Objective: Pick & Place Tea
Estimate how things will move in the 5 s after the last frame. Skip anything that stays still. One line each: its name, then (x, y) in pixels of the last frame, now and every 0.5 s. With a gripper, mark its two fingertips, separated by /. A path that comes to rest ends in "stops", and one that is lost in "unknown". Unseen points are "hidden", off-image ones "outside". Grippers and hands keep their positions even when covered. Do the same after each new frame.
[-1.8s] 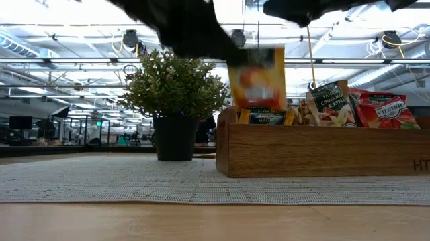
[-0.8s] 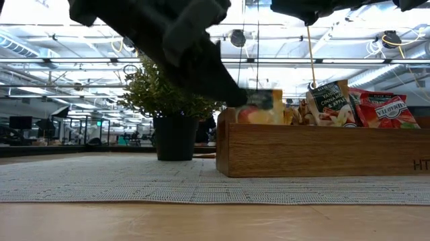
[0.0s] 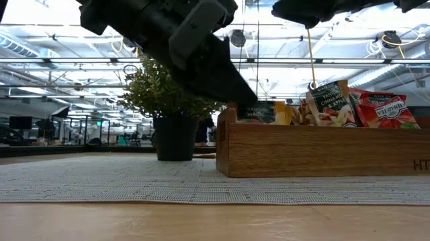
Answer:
robot's left gripper: (253, 101)/(259, 100) (208, 14)/(212, 8) (171, 21)/(177, 19) (161, 27)/(166, 26) (157, 36)/(163, 37) (158, 38)/(163, 39) stops
robot's right gripper: (271, 7)/(270, 11) (275, 45)/(275, 46) (275, 54)/(275, 55) (256, 101)/(258, 102) (210, 143)/(210, 143) (227, 155)/(227, 155) (221, 137)/(221, 137) (220, 145)/(220, 145) (215, 142)/(215, 142) (228, 155)/(228, 155) (249, 142)/(249, 142)

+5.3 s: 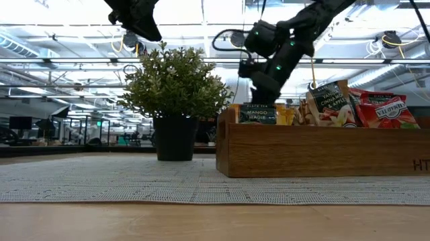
yellow mango tea packet: hidden hidden hidden hidden hidden (249, 31) (240, 19) (234, 13) (234, 12) (234, 16) (234, 17)
robot's left gripper: (157, 40)/(162, 40) (157, 41)/(162, 41) (156, 42)/(162, 42) (156, 42)/(162, 42) (184, 35)/(189, 29) (214, 29)/(219, 20) (226, 11)/outside (229, 22)/(235, 6) (230, 20)/(235, 7) (235, 5)/(235, 4) (235, 7)/(235, 6)
robot's right gripper: (246, 118)/(246, 118) (260, 149)/(259, 145) (260, 169)/(260, 167) (270, 171)/(270, 171) (254, 102)/(254, 102) (240, 42)/(240, 42) (229, 31)/(229, 31) (221, 20)/(221, 20) (220, 20)/(220, 20) (221, 26)/(221, 26) (221, 27)/(221, 27)

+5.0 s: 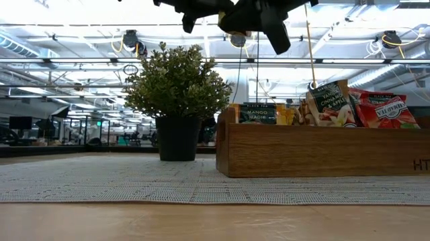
yellow mango tea packet: (234, 17) (232, 25) (219, 9) (265, 29) (277, 65) (267, 91) (256, 97) (258, 102) (260, 106) (261, 110) (263, 113)
robot's left gripper: (235, 7)/(235, 6) (232, 12)/(232, 11) outside outside (276, 38)/(276, 38) (272, 52)/(272, 52) (250, 64)/(250, 64) (256, 65)/(256, 65) (257, 72)/(257, 72) (260, 79)/(260, 79) (262, 73)/(262, 73)
robot's right gripper: (221, 27)/(221, 27) (221, 32)/(223, 30) (258, 39)/(262, 36) (276, 37)/(281, 38) stops

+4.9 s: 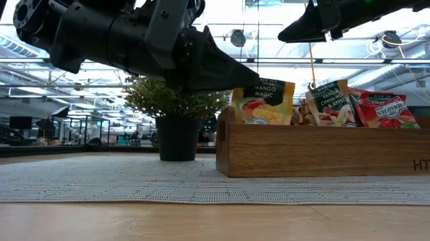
robot's left gripper: (260, 79)/(260, 79) (261, 70)/(261, 70) (262, 85)/(262, 85) (264, 82)/(264, 82) (264, 84)/(264, 83) (263, 84)/(265, 82) (261, 82)/(268, 77) (238, 43)/(242, 34) outside outside outside

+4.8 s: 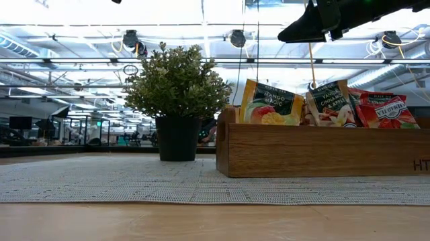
robot's left gripper: outside outside (100, 17)/(94, 9) (90, 21)/(82, 12) (88, 26)/(78, 17) (90, 36)/(80, 27) (90, 36)/(80, 28) (90, 37)/(80, 29) (90, 39)/(80, 31) (89, 44)/(78, 38) (89, 43)/(79, 37)
robot's right gripper: (278, 37)/(282, 39) (278, 39)/(282, 39) (278, 39)/(282, 39) (278, 38)/(282, 38) (278, 34)/(282, 35) (282, 30)/(286, 32) (296, 40)/(299, 44) (319, 54)/(322, 59) (327, 60)/(327, 64) (335, 56)/(332, 60) (335, 56)/(332, 60)

